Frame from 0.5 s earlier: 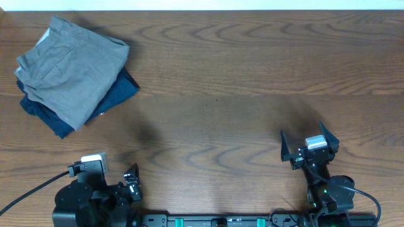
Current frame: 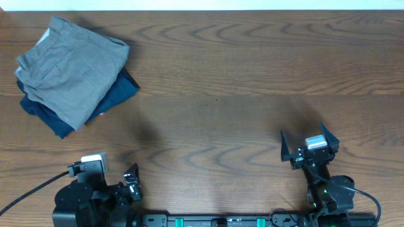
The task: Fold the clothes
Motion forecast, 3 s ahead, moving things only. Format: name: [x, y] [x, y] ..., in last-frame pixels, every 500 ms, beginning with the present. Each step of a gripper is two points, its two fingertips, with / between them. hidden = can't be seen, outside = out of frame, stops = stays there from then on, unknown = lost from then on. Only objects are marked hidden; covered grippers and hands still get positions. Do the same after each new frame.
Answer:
robot's left gripper: [101, 170]/[137, 166] [99, 156]/[135, 152] [106, 128]/[140, 127] stops

